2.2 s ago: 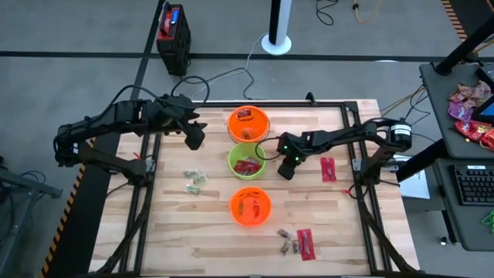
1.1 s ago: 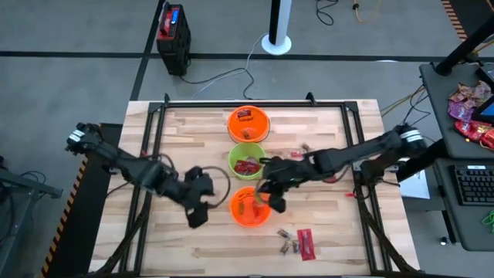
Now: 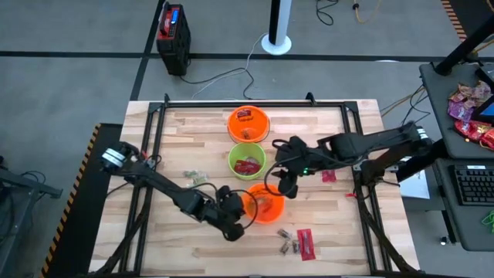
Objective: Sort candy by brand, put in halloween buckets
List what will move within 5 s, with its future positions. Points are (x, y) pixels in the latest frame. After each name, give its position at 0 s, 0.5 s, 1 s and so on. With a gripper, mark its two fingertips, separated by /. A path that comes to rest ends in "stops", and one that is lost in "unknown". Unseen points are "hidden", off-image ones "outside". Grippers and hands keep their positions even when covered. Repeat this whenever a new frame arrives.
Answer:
orange bucket with black lettering: (262, 203) (273, 198) stops
small red wrapped candy: hidden hidden (295, 154) (296, 154) (296, 154) hidden hidden (276, 191) (275, 193) (274, 196) (273, 199)
robot's left gripper: (247, 212)/(247, 212) (247, 210)/(247, 210) (236, 162)/(236, 162) (220, 121)/(220, 121) (214, 107)/(214, 107) (215, 105)/(215, 105) (214, 111)/(214, 111) (197, 155)/(197, 155) (190, 183)/(190, 190) (188, 187)/(188, 195) (193, 190)/(194, 194)
robot's right gripper: (273, 174)/(274, 167) (292, 166)/(294, 161) (300, 143)/(304, 138) (300, 157)/(301, 150) (296, 158)/(298, 152) (296, 157)/(297, 155) (288, 146)/(288, 146) (285, 186)/(285, 186) (279, 190)/(278, 185) (278, 184)/(278, 178) (278, 183)/(277, 178)

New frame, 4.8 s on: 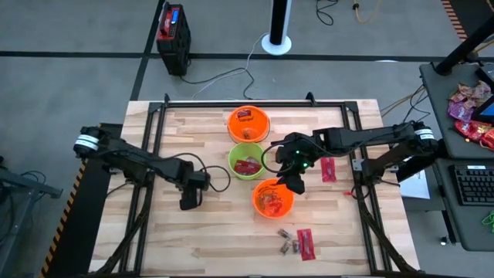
green candy in clear wrapper: hidden (213, 178) (227, 184) (251, 192) (271, 203) (273, 209) stops
robot's left gripper: (193, 187)/(193, 195) (199, 192)/(199, 192) (247, 168)/(247, 168) (268, 194)/(268, 194) (267, 192)/(266, 199) (218, 136)/(220, 145) (179, 94)/(184, 102) (178, 103)/(181, 109) (194, 116)/(197, 121) (191, 137)/(194, 141) (196, 151)/(198, 155)
robot's right gripper: (278, 183)/(277, 178) (278, 183)/(278, 178) (280, 172)/(280, 166) (286, 144)/(289, 139) (291, 146)/(294, 141) (304, 143)/(309, 140) (304, 151)/(308, 148) (307, 141)/(308, 140) (256, 93)/(257, 92) (245, 120)/(245, 118) (243, 115)/(243, 113)

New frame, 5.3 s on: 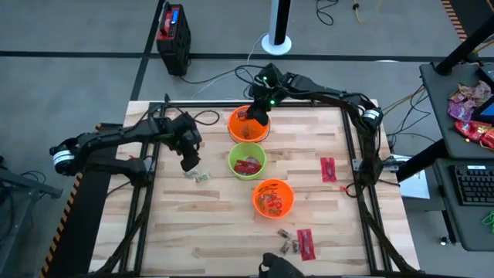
green candy in clear wrapper: (202, 178) (202, 178) hidden hidden hidden hidden (270, 198) (267, 202) stops
red licorice packet: (328, 169) (328, 169) (328, 169) (328, 169) (328, 169) (328, 169) (328, 169) (328, 169) (327, 169) (311, 153) (272, 134)
robot's left gripper: (199, 155)/(200, 159) (201, 170)/(203, 176) (206, 173)/(207, 180) (209, 173)/(209, 174) (234, 148)/(234, 149) (270, 179)/(270, 179) (271, 190)/(270, 193) (252, 167)/(251, 176) (203, 125)/(205, 133) (199, 153)/(201, 160) (197, 169)/(199, 174)
robot's right gripper: (246, 118)/(246, 113) (253, 124)/(253, 118) (265, 130)/(267, 122) (281, 138)/(284, 129) (288, 145)/(293, 138) (310, 151)/(317, 149) (312, 150)/(319, 148) (323, 168)/(331, 165) (323, 174)/(330, 172) (321, 164)/(321, 164) (266, 128)/(266, 128)

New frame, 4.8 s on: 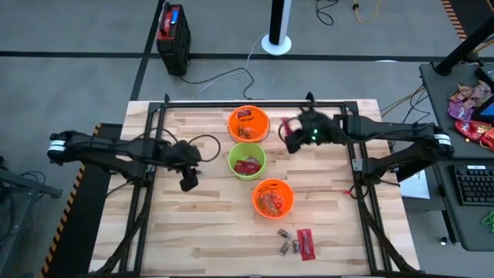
green candy in clear wrapper: (195, 171) (195, 171) hidden (211, 168) (245, 172) (266, 192) (270, 198) stops
red licorice packet: (288, 130) (247, 140) (241, 151) (243, 163) (244, 165) hidden hidden hidden (244, 165) stops
red licorice packet: (306, 244) (306, 244) (306, 244) (306, 244) (306, 244) (306, 244) (306, 244) (306, 244) (306, 243) (306, 239) (290, 200)
robot's left gripper: (198, 167)/(200, 172) (198, 170)/(200, 176) (201, 171)/(203, 176) (206, 171)/(206, 171) (243, 167)/(243, 167) (270, 190)/(270, 190) (270, 192)/(270, 195) (269, 188)/(269, 197) (227, 198)/(224, 210) (176, 218)/(172, 232) (195, 208)/(195, 220)
robot's right gripper: (289, 136)/(289, 136) (249, 143)/(249, 143) (248, 152)/(251, 149) (254, 147)/(256, 142) (278, 140)/(280, 135) (298, 150)/(301, 146) (323, 205)/(329, 201) (318, 242)/(328, 235) (305, 243)/(314, 238) (308, 239)/(312, 236) (319, 207)/(319, 207)

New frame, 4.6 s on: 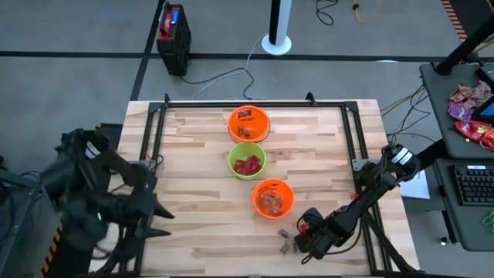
red licorice packet: (306, 239) (285, 190) (265, 141) (253, 120) (252, 139) (251, 158) stops
mini brown chocolate bar: (296, 246) (296, 246) (296, 246) (296, 246) (296, 246) (296, 246) (296, 246) hidden hidden hidden (255, 115)
robot's left gripper: (173, 220)/(170, 234) (206, 208)/(206, 219) (241, 168)/(242, 176) (214, 113)/(219, 122) (213, 118)/(218, 126) (214, 166)/(217, 174) (229, 175)/(230, 183) (224, 152)/(224, 162) (220, 150)/(221, 160) (219, 175)/(220, 185) (229, 194)/(230, 203)
robot's right gripper: (309, 236)/(311, 235) (312, 190)/(313, 189) (267, 106)/(267, 106) (251, 131)/(251, 131) (257, 151)/(257, 146) (286, 160)/(287, 154) (309, 231)/(316, 224) (294, 250)/(302, 245) (296, 248)/(301, 245) (308, 231)/(310, 229) (262, 133)/(264, 131)

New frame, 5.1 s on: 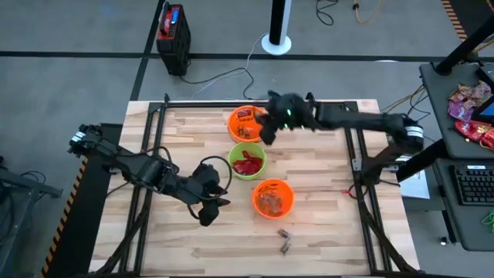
mini brown chocolate bar: (255, 115) (243, 124) (242, 130) stops
robot's left gripper: (228, 194)/(230, 202) (206, 196)/(211, 202) (209, 196)/(214, 201) (248, 229)/(253, 235) (268, 244)/(274, 251) (275, 249)/(281, 257) (288, 246)/(296, 255) (280, 242)/(287, 251) (280, 244)/(282, 247) (278, 261)/(279, 263) (258, 243)/(258, 245)
robot's right gripper: (258, 122)/(259, 120) (257, 124)/(258, 121) (266, 129)/(269, 122) (334, 227)/(336, 219) (337, 238)/(341, 229) (333, 233)/(336, 223) (334, 233)/(337, 222) (334, 231)/(337, 221) (334, 231)/(336, 221) (332, 229)/(335, 219) (322, 220)/(324, 209)

